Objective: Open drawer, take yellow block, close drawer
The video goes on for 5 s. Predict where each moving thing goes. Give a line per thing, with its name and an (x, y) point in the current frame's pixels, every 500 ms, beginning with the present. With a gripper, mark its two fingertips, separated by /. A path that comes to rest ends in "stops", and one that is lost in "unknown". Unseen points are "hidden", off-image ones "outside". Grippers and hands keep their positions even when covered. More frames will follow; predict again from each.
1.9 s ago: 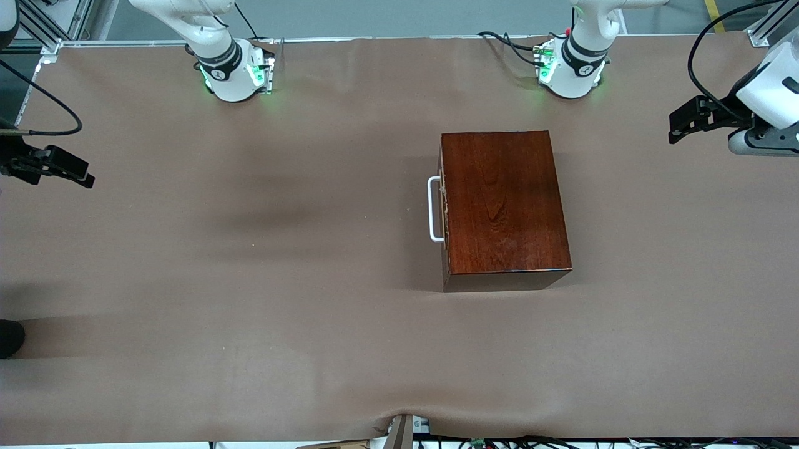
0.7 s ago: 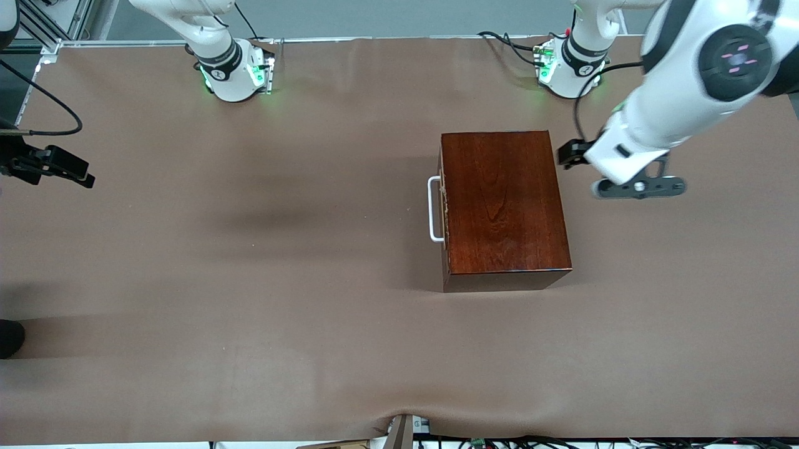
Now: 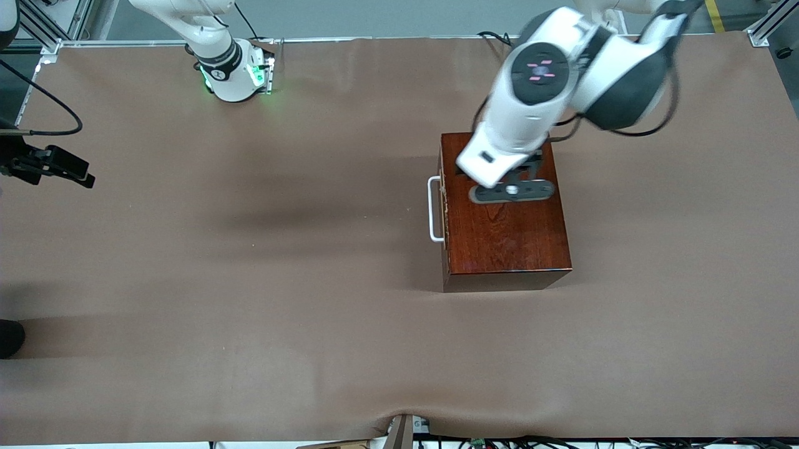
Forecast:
wooden drawer with white handle: (496, 207) (496, 207) (496, 207) (496, 207) (496, 207) (496, 207) (496, 207) (496, 207) (479, 208) (462, 210) (443, 211)
robot's left gripper: (470, 176)/(514, 173) (414, 191)/(453, 186) (393, 209)/(430, 205) (399, 209)/(433, 205) (402, 204)/(437, 200) (398, 207)/(432, 201) (398, 207)/(432, 201) (398, 209)/(431, 204) (381, 211)/(415, 205) (361, 210)/(396, 205) (342, 208)/(377, 206)

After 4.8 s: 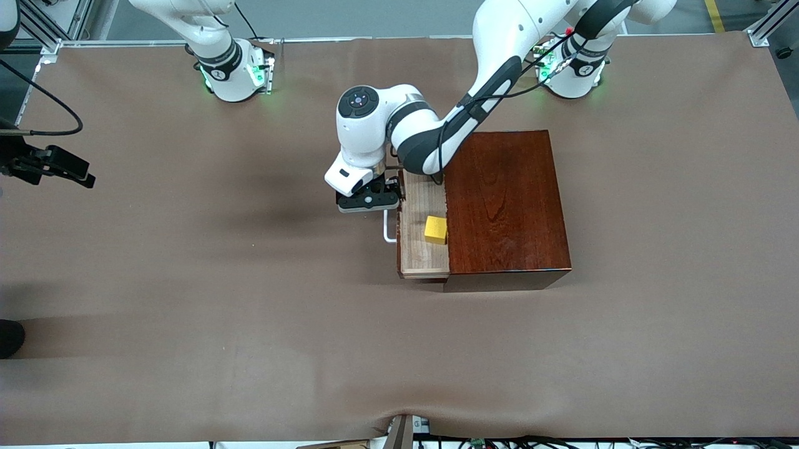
wooden drawer with white handle: (452, 211) (428, 211) (420, 212) stops
yellow block: (436, 229) (408, 228) (394, 232) (389, 234) (388, 234) (388, 234) (388, 234) (388, 234) (388, 236) (388, 237) (384, 223)
robot's left gripper: (352, 209)/(387, 206) (327, 205)/(362, 206) (319, 208)/(356, 209) (349, 217)/(388, 212) (454, 254)/(495, 244) (575, 258)/(620, 246) (641, 220)/(691, 215) (660, 190)/(713, 186) (681, 147)/(735, 145) (674, 148)/(728, 149) (675, 152)/(731, 155)
robot's right gripper: (41, 180)/(91, 183) (41, 180)/(91, 183) (41, 180)/(91, 183) (51, 181)/(100, 183) (157, 168)/(197, 188) (291, 177)/(306, 214) (363, 195)/(362, 233) (386, 214)/(384, 249) (393, 220)/(392, 253) (395, 227)/(395, 248) (392, 216)/(393, 237)

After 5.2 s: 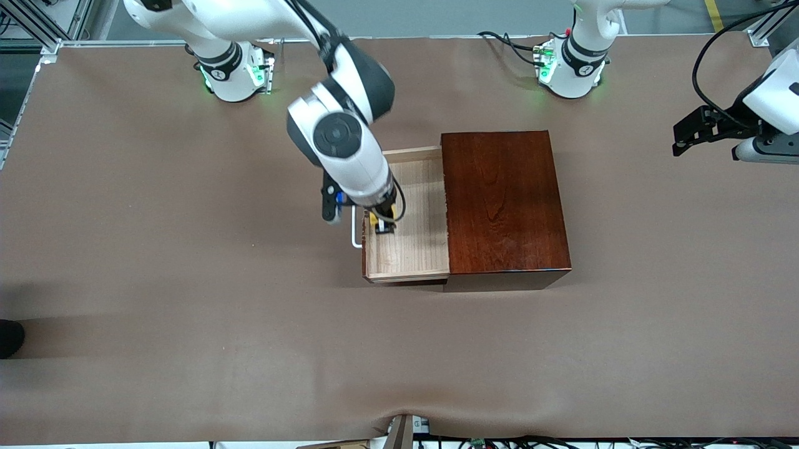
yellow block: (382, 217) (290, 229) (208, 252) (167, 278) (163, 296) (164, 295) (165, 288) (168, 281) (171, 274) stops
robot's left gripper: (677, 152)/(732, 156) (675, 153)/(731, 157) (675, 153)/(730, 157) (673, 153)/(729, 157) (664, 161)/(719, 167) (650, 185)/(702, 190) (571, 190)/(619, 188) (466, 197)/(509, 187) (378, 213)/(410, 192) (349, 220)/(365, 190) (348, 225)/(353, 193)
robot's right gripper: (390, 203)/(391, 225) (303, 207)/(316, 227) (196, 234)/(214, 246) (148, 266)/(168, 268) (153, 290)/(172, 289) (154, 292)/(173, 292) (154, 279)/(173, 280) (156, 269)/(174, 270) (147, 270)/(179, 271) (92, 258)/(133, 257) (59, 183)/(107, 187)

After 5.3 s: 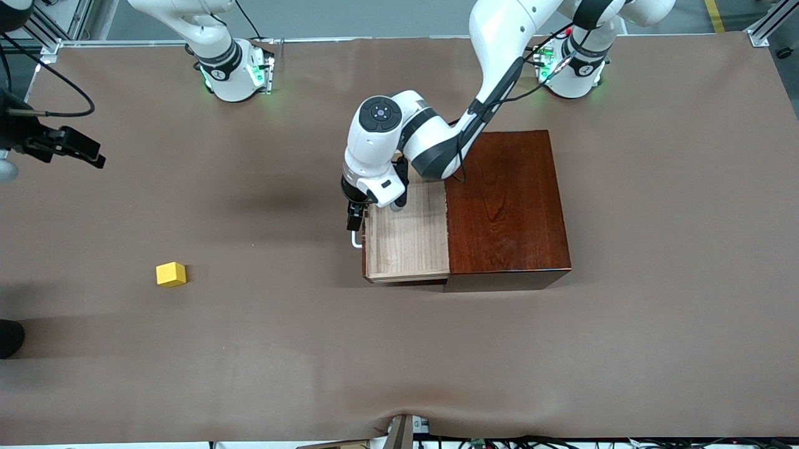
wooden drawer with white handle: (418, 213) (422, 213) (433, 212) (462, 210) (485, 208) (497, 207) stops
robot's left gripper: (350, 227)/(354, 195) (359, 225)/(360, 193) (371, 226)/(372, 193) (401, 225)/(402, 192) (436, 232)/(435, 199) (443, 234)/(442, 200) (455, 241)/(458, 205) (533, 276)/(538, 234) (601, 289)/(615, 246) (647, 269)/(677, 235) (664, 223)/(708, 204)

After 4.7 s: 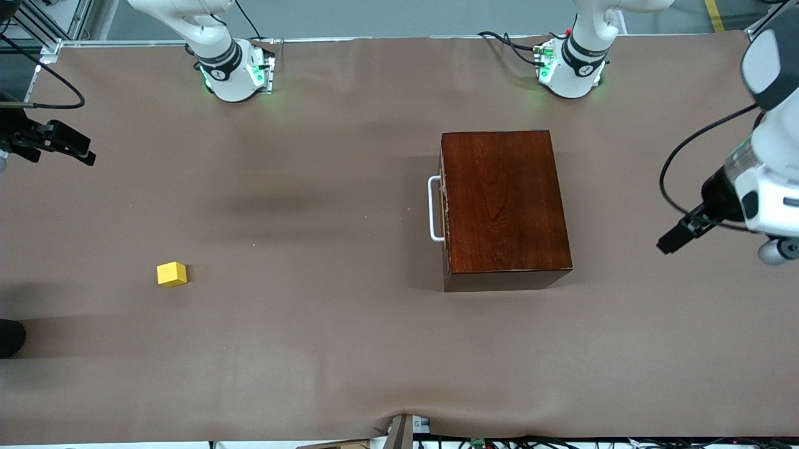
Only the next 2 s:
robot's left gripper: (664, 250)/(700, 222) (668, 194)/(718, 182) (668, 168)/(721, 167) (683, 147)/(739, 148) (673, 142)/(730, 143)

